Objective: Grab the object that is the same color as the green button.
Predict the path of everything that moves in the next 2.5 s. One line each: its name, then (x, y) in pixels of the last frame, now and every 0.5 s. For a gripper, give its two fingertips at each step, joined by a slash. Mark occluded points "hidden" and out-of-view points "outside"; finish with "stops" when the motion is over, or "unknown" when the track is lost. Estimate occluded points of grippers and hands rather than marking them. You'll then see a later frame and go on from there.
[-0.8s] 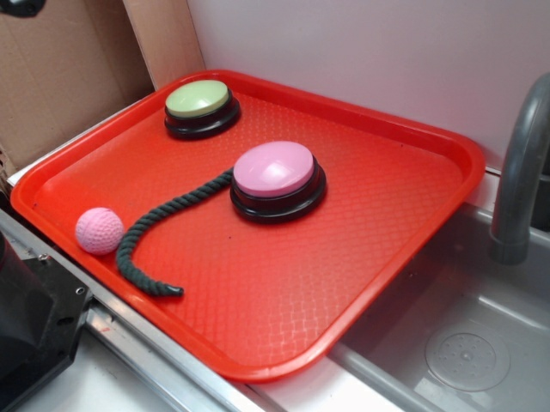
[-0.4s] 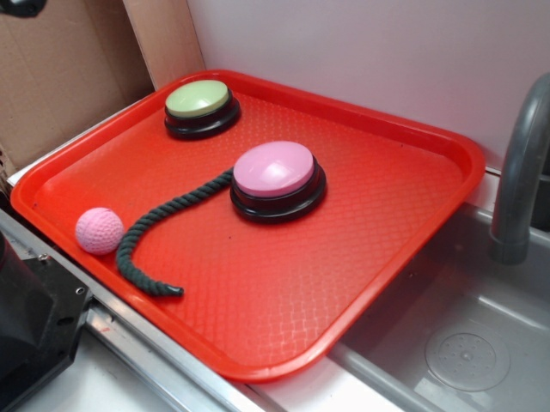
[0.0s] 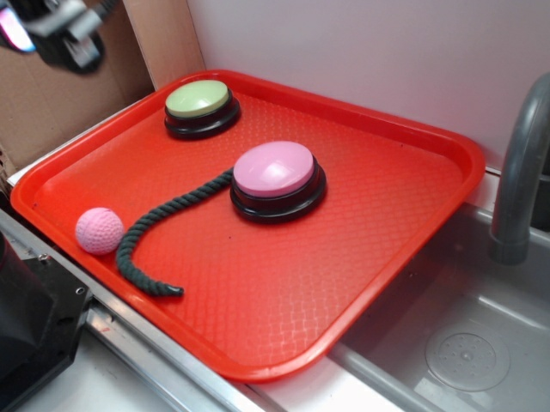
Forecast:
robot's right gripper: (42, 53)/(90, 68) (128, 145)/(175, 167) (147, 186)/(190, 208) (162, 210)/(196, 226) (173, 211)/(189, 218) (168, 190)/(181, 194)

